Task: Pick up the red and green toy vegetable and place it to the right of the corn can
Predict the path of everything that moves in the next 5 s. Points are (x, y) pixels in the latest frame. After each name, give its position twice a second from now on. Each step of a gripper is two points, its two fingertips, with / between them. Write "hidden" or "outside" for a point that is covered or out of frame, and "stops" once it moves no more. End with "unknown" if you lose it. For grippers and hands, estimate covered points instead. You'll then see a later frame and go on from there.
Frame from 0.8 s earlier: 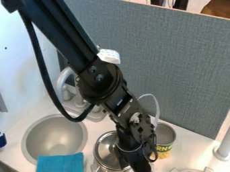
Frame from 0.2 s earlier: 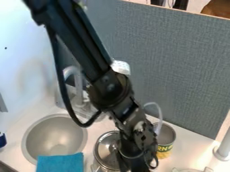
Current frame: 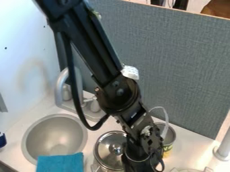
red and green toy vegetable: hidden hidden hidden hidden hidden (182, 171) (197, 167) (200, 157) (196, 152) (195, 154) (195, 155)
black robot gripper: outside outside outside outside outside outside (195, 159)/(211, 171) (191, 152)/(206, 168) (187, 148)/(202, 165) (186, 150)/(200, 167) (179, 152)/(193, 170)

